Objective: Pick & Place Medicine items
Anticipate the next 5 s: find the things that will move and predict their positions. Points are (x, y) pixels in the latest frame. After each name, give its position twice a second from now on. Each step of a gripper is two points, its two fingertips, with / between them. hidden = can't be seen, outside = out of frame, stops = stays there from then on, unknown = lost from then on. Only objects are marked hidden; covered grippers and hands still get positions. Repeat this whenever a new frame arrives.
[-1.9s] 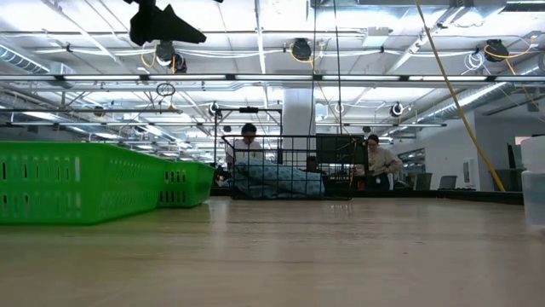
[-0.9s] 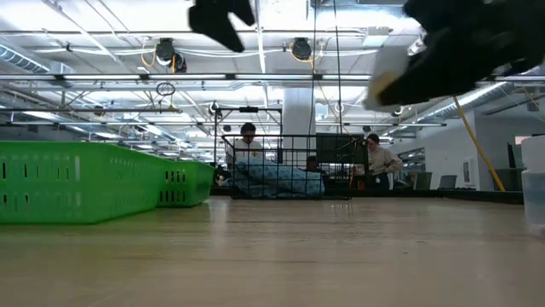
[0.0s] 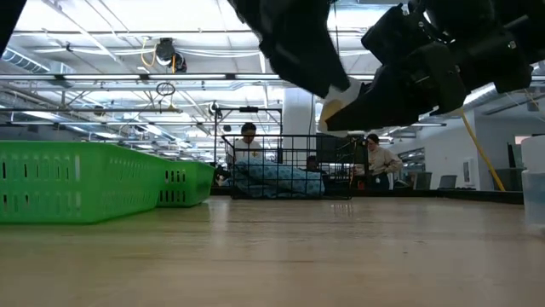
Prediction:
white bottle with yellow label: (341, 107) (344, 106) (347, 106) (349, 104) (344, 96) (339, 88) (297, 51) (286, 30) (283, 41) (283, 51) (284, 58)
robot's left gripper: (335, 96)/(348, 85) (346, 95)/(365, 73) (349, 94)/(360, 79) (351, 93)/(361, 78) (357, 107)/(367, 90) (345, 79)/(351, 69) (304, 44)/(307, 31) (291, 24)/(293, 7) (288, 34)/(290, 18) (286, 38)/(289, 20) (264, 35)/outside
robot's right gripper: (325, 122)/(322, 124) (328, 128)/(325, 129) (334, 131)/(329, 132) (335, 121)/(328, 121) (336, 122)/(329, 122) (338, 117)/(329, 121) (338, 130)/(332, 132) (300, 59)/(299, 74) (285, 45)/(283, 64) (285, 53)/(284, 63) (286, 72)/(285, 80)

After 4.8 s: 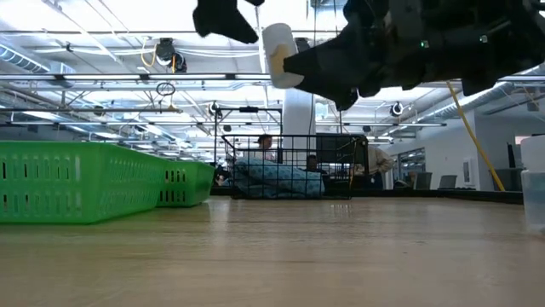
white bottle with yellow label: (283, 56) (284, 61) (284, 63) (279, 59) (204, 60) (34, 76) (35, 132) (30, 159) (26, 165) (28, 168) (29, 171)
green plastic basket: (75, 182) (75, 182) (75, 182) (75, 182) (75, 182) (75, 182) (75, 182) (75, 182) (75, 182) (71, 174) (67, 168)
robot's left gripper: (259, 43)/(263, 5) (282, 56)/(281, 15) (284, 72)/(286, 47) (284, 66)/(285, 47) (215, 39)/(215, 23) (45, 74)/(41, 62) (38, 139)/(38, 131) (34, 155)/(35, 149) (41, 158)/(43, 151) (29, 178)/(32, 171) (1, 184)/outside
robot's right gripper: (286, 67)/(285, 75) (287, 74)/(286, 82) (287, 75)/(286, 83) (288, 75)/(286, 83) (301, 64)/(297, 80) (311, 69)/(306, 84) stops

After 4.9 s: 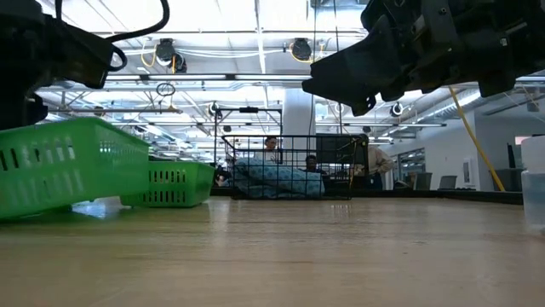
clear pill bottle with white cap: (543, 184) (543, 184) (543, 184) (543, 184) (543, 184) (543, 184) (543, 184) (542, 184) (536, 185) (529, 186) (526, 186)
green plastic basket: (67, 167) (67, 171) (67, 176) (68, 182) stops
robot's left gripper: (10, 184)/(6, 174) (7, 184)/(2, 174) (22, 184)/(18, 171) (58, 162)/(53, 142) (117, 23)/outside outside (138, 15)/(142, 0) (151, 17)/(158, 2) (163, 6)/outside (165, 1)/outside outside
robot's right gripper: (310, 71)/(306, 84) (310, 71)/(306, 84) (310, 71)/(306, 84) (310, 71)/(306, 84) (362, 27)/(348, 40) (503, 101)/(478, 108) outside/(543, 157) outside outside outside/(513, 203) outside/(500, 203)

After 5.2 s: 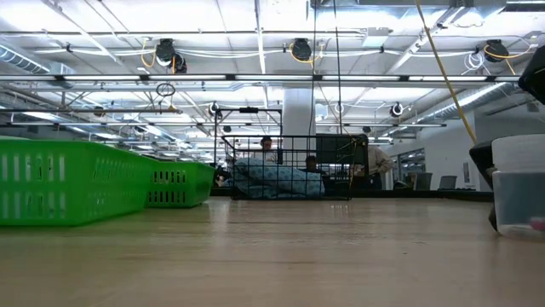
clear pill bottle with white cap: (525, 187) (450, 155) (351, 136) (300, 126) (299, 128) (299, 129) (281, 105) (218, 63) (163, 58) hidden hidden
robot's left gripper: outside outside (241, 50)/(247, 33) (287, 98)/(291, 87) (304, 112)/(316, 97) (308, 125)/(317, 114) (301, 121)/(306, 114) (228, 60)/(231, 52) (139, 76)/(142, 68) (110, 147)/(116, 138) (115, 171)/(121, 164)
robot's right gripper: outside/(499, 214) (457, 182)/(434, 182) (320, 148)/(314, 149) (300, 147)/(297, 148) (299, 150)/(296, 151) (298, 148)/(295, 150) (298, 147)/(296, 150) (310, 133)/(305, 139) (330, 111)/(324, 120) (328, 105)/(322, 115) (327, 104)/(322, 113)

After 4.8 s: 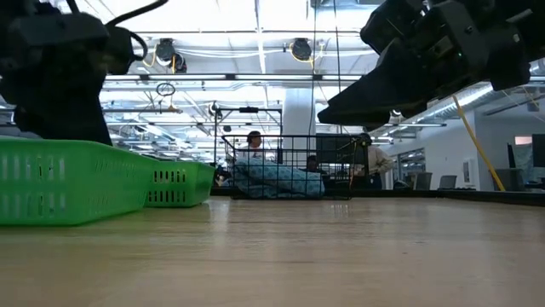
robot's left gripper: (108, 169)/(115, 162) (116, 171)/(124, 160) (134, 111)/(138, 80) outside (122, 47)/(114, 24) (121, 62)/(101, 35) (124, 67)/(99, 38) (128, 70)/(106, 45) stops
robot's right gripper: (327, 104)/(322, 114) (327, 104)/(322, 113) (327, 104)/(322, 113) (329, 71)/(324, 85) outside/(393, 3) outside/(414, 10) (433, 47)/(419, 60) (436, 65)/(424, 75) (437, 73)/(425, 83) stops

